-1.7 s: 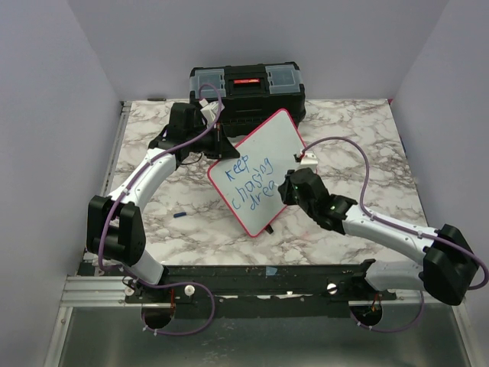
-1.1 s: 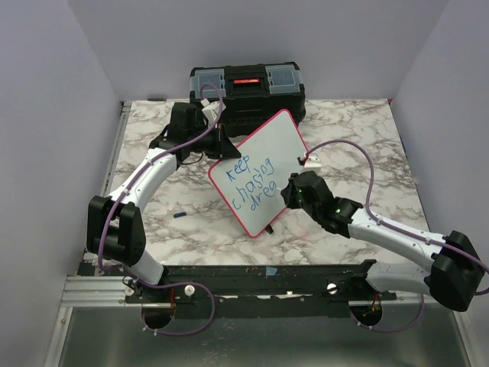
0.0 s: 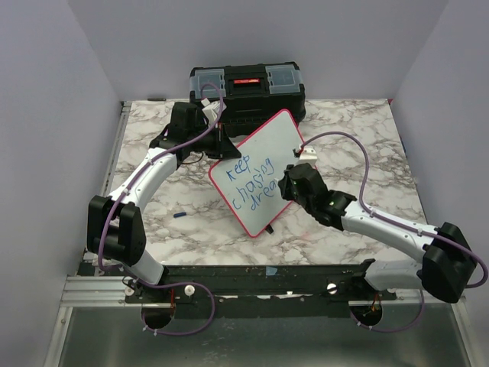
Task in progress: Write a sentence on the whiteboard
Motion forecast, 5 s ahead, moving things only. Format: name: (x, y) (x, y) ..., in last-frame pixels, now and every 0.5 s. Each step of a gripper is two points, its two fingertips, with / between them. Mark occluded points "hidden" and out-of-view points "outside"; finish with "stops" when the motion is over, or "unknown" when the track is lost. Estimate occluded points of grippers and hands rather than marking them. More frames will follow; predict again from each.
robot's right gripper: (281, 182)/(283, 182) (283, 184)/(285, 184) (284, 187)/(286, 187) (281, 180)/(282, 180) (281, 179)/(283, 178) (285, 185)/(286, 185) (284, 184)/(286, 184) (283, 178)/(284, 177) (284, 176)/(285, 176) (288, 183)/(289, 183) (291, 180)/(292, 180)

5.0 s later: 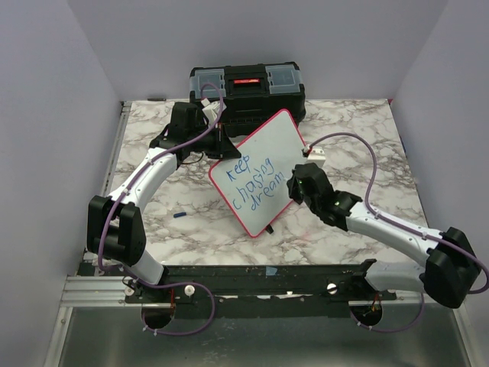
white marker: (291, 184) (297, 177) (295, 174) (293, 174) (293, 177) (295, 178) (297, 180) (297, 183) (302, 182) (306, 181) (304, 185)
robot's right gripper: (290, 181)/(292, 182) (297, 174)/(299, 174) (293, 172)/(294, 172) (289, 172)/(290, 172) (290, 177)/(291, 177) (293, 178)/(295, 178) (295, 179)/(296, 179) (293, 182)/(294, 182) (301, 176)/(302, 176) (305, 180)/(306, 181) (301, 183)/(303, 184)

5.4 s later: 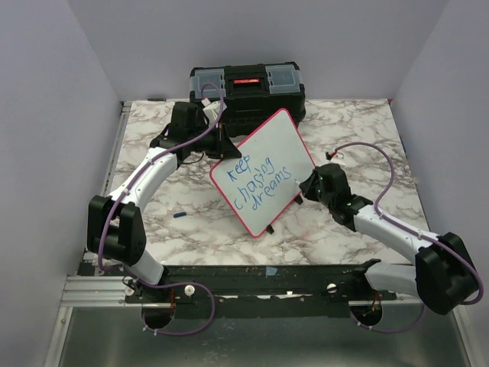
white marker: (305, 186) (315, 180) (318, 181) (318, 183) (318, 184) stops
robot's left gripper: (240, 154)/(241, 154) (241, 154)/(242, 155) (240, 157)/(241, 157) (238, 158)/(240, 158) (231, 165)/(236, 165) (229, 168)/(237, 169) (222, 161)/(237, 164) (198, 155)/(219, 156) (158, 199)/(178, 180) (162, 216)/(171, 196) (170, 221)/(175, 207)
robot's right gripper: (301, 185)/(302, 186) (312, 177)/(314, 178) (317, 176)/(318, 177) (316, 180)/(317, 180) (315, 181)/(317, 181) stops

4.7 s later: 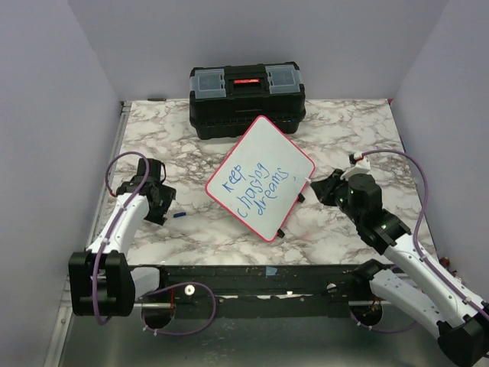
white marker: (316, 187) (315, 187) (314, 188) (314, 188) (312, 188) (304, 186) (299, 181) (296, 173) (280, 168) (251, 166) (238, 169)
blue marker cap: (180, 215) (180, 215) (184, 212) (189, 210) (186, 201) (182, 194) (181, 186) (186, 178) (199, 172) (208, 165) (211, 162)
robot's left gripper: (165, 217)/(172, 200) (171, 222)/(176, 208) (177, 215)/(180, 208) (185, 211)/(186, 209) (181, 200)/(182, 198) (175, 190)/(176, 188) (177, 187)/(178, 185) (181, 174)/(181, 173) (199, 173)/(199, 171) (208, 165)/(208, 163) (209, 161)/(209, 159)
robot's right gripper: (314, 183)/(316, 183) (313, 185)/(314, 185) (312, 185)/(313, 185) (312, 185)/(313, 185) (310, 185)/(311, 185) (300, 186)/(301, 185) (296, 177)/(298, 177) (294, 173)/(295, 173) (275, 165)/(276, 165) (244, 166)/(245, 165) (234, 169)/(235, 168)

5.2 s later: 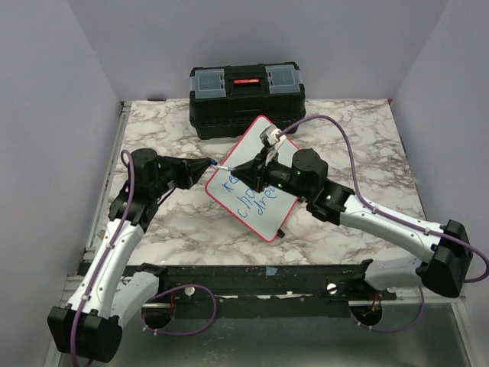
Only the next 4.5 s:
white marker: (235, 171) (233, 169) (231, 168) (227, 168) (224, 166) (219, 161) (214, 158) (218, 157) (223, 155) (227, 152)
blue marker cap: (212, 161) (211, 161) (211, 161) (211, 161) (209, 160) (204, 154) (199, 150) (204, 150) (209, 148) (214, 143)
robot's left gripper: (209, 162)/(209, 160) (209, 162)/(209, 160) (209, 162)/(209, 160) (209, 163)/(209, 161) (208, 161)/(208, 159) (203, 156)/(202, 154) (198, 152)/(198, 150) (199, 151)/(199, 148) (207, 152)/(206, 144) (205, 153)/(204, 143)
robot's right gripper: (232, 170)/(233, 169) (231, 168)/(233, 167) (230, 167)/(231, 166) (225, 166)/(227, 165) (221, 164)/(223, 163) (215, 159)/(216, 159) (209, 157)/(210, 155) (211, 156)/(212, 154) (218, 154)/(219, 153) (230, 146)/(232, 146)

